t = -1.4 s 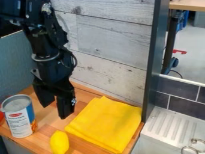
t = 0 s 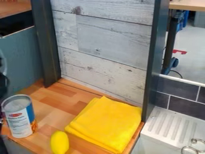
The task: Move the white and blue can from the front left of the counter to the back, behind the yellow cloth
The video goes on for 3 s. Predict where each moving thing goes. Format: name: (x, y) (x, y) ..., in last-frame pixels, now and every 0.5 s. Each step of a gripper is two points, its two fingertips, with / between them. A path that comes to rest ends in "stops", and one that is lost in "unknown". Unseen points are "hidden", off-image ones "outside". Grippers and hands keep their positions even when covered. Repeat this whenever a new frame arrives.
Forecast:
white and blue can: (20, 116) (20, 116) (23, 114) (40, 104) (55, 93) (66, 85) (66, 85)
black robot gripper: (0, 124)/(0, 134) (0, 122)/(1, 133) (0, 116)/(8, 126) (18, 106)/(29, 114) (36, 95)/(47, 99) (44, 85)/(55, 86) (24, 79)/(37, 85)

